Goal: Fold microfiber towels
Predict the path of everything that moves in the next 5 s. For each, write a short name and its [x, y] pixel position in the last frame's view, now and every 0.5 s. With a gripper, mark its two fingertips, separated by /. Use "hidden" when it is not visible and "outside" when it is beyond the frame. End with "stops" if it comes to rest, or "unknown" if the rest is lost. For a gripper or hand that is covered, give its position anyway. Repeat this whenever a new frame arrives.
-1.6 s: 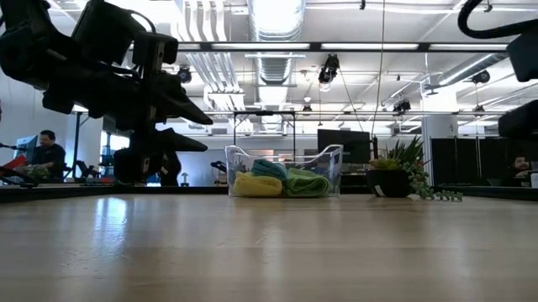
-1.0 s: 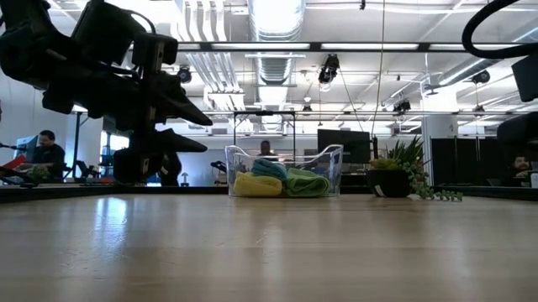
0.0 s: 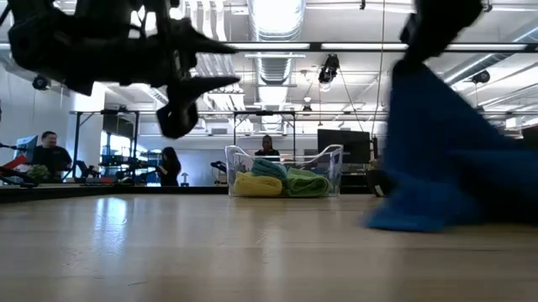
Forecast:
blue microfiber towel: [450, 166] [424, 163] [399, 159] [378, 153] [366, 142] [354, 134] [339, 131] [323, 110] [312, 137] [307, 204] [307, 217]
robot's left gripper: [238, 81]/[238, 58] [260, 105]/[262, 91] [290, 159]/[296, 152] [302, 146]/[314, 143] [296, 157]/[307, 157] [283, 176]/[290, 177] [253, 143]/[253, 143] [177, 8]/[177, 8] outside [168, 121]/[168, 121] [201, 179]/[201, 179]
robot's right gripper: [403, 75]/[403, 75] [350, 75]/[350, 75] [353, 73]/[353, 73] [347, 56]/[347, 56] [335, 30]/[335, 30] [334, 17]/[334, 17] [355, 32]/[355, 32] outside outside [429, 127]/[429, 127] [390, 159]/[390, 159]

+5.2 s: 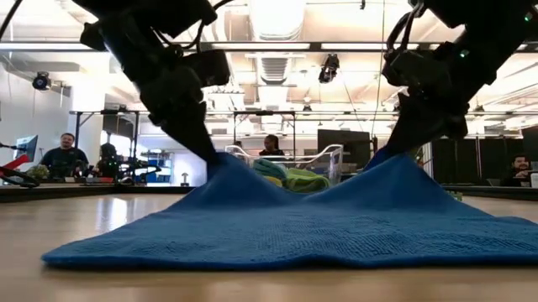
blue microfiber towel: [307, 218] [309, 221] [309, 230] [309, 230] [309, 230] [309, 230] [310, 230] [311, 230] [308, 230] [304, 216] [300, 192]
robot's left gripper: [216, 165]/[216, 165] [201, 183]/[201, 183] [201, 178]/[204, 178] [6, 152]/outside [50, 110]/[1, 93] [93, 101]/[52, 90] [108, 175]/[4, 172] [146, 230]/[17, 255] [92, 270]/[84, 271] [95, 118]/[95, 118] [77, 79]/[77, 79]
robot's right gripper: [386, 157]/[386, 157] [402, 178]/[404, 179] [400, 156]/[408, 165] outside outside outside outside outside outside outside outside

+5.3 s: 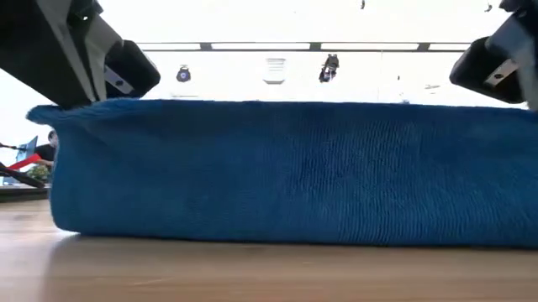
blue microfiber towel: [298, 178] [300, 186] [301, 194] [303, 201] [303, 211] [302, 211] [294, 212] [275, 213] [272, 213] [257, 215] [224, 221]
robot's left gripper: [95, 112]/[95, 112] [165, 137]/[165, 137] [180, 160]/[180, 160] [200, 166]/[200, 166] [195, 176]/[195, 179] [183, 179]/[180, 178] [146, 218]/[139, 215] [174, 177]/[172, 173] [164, 201]/[164, 201] [136, 228]/[136, 228] [217, 142]/[217, 142]
robot's right gripper: [536, 120]/[536, 120] [428, 124]/[428, 124] [412, 160]/[412, 160] [398, 168]/[398, 168] [400, 179]/[399, 180] [386, 124]/[384, 134] [436, 149]/[430, 161] [413, 174]/[411, 187] [420, 232]/[421, 235] [391, 230]/[392, 231] [422, 189]/[424, 189]

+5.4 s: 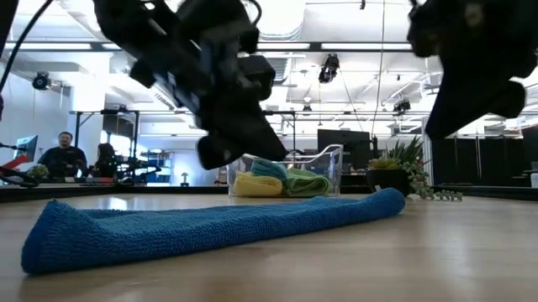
blue microfiber towel: [198, 226] [186, 224] [174, 221] [157, 220] [123, 221] [123, 221] [128, 222] [130, 225] [130, 227] stops
robot's left gripper: [280, 157]/[280, 157] [293, 172]/[293, 172] [293, 213]/[293, 213] [198, 220]/[198, 220] [187, 157]/[187, 157] [111, 150]/[111, 150] [29, 240]/[29, 240] [3, 255]/[3, 255] [16, 237]/[16, 237] outside outside
robot's right gripper: [427, 138]/[428, 140] [439, 129]/[440, 131] [446, 127]/[447, 129] [431, 129]/[432, 131] [383, 87]/[384, 90] [287, 84]/[288, 90] [165, 161]/[169, 168] [241, 235]/[244, 239] [216, 190]/[220, 196] [289, 80]/[287, 85] [335, 151]/[333, 152]

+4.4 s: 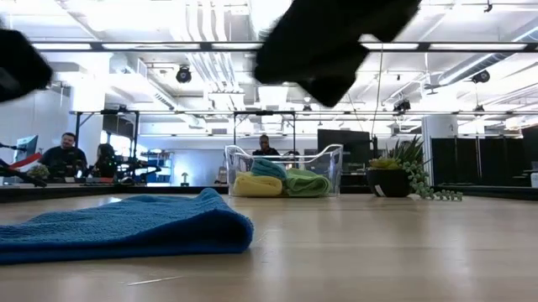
blue microfiber towel: [126, 227] [126, 227] [126, 227] [125, 227] [124, 228] [120, 229] [109, 231] [107, 231] [114, 233] [115, 234] [117, 226]
robot's left gripper: outside outside outside [22, 193]/outside outside outside outside outside outside outside outside
robot's right gripper: [254, 67]/[253, 74] [333, 144]/[330, 145] [336, 153]/[335, 154] [340, 153]/[339, 155] [360, 153]/[358, 155] [358, 151]/[355, 152] [310, 105]/[308, 109] [296, 71]/[282, 80] [263, 156]/[227, 145] [256, 219]/[221, 202] [257, 244]/[250, 240]

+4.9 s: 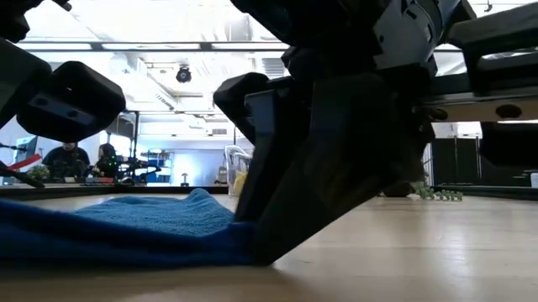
blue microfiber towel: [113, 232] [131, 204] [145, 224] [150, 233] [153, 236] [153, 237] [150, 236] [144, 234] [140, 233] [137, 218] [135, 199]
robot's left gripper: outside outside outside [29, 148]/outside [23, 263]/outside outside outside [22, 201]/outside [25, 216]/outside outside outside
robot's right gripper: [256, 248]/[242, 240] [281, 156]/[281, 156] [302, 169]/[302, 169] [295, 187]/[295, 187] [293, 189]/[293, 189] [294, 191]/[294, 191] [287, 191]/[287, 191] [271, 184]/[271, 184] [275, 189]/[275, 189] [281, 195]/[281, 195] [315, 147]/[315, 147]

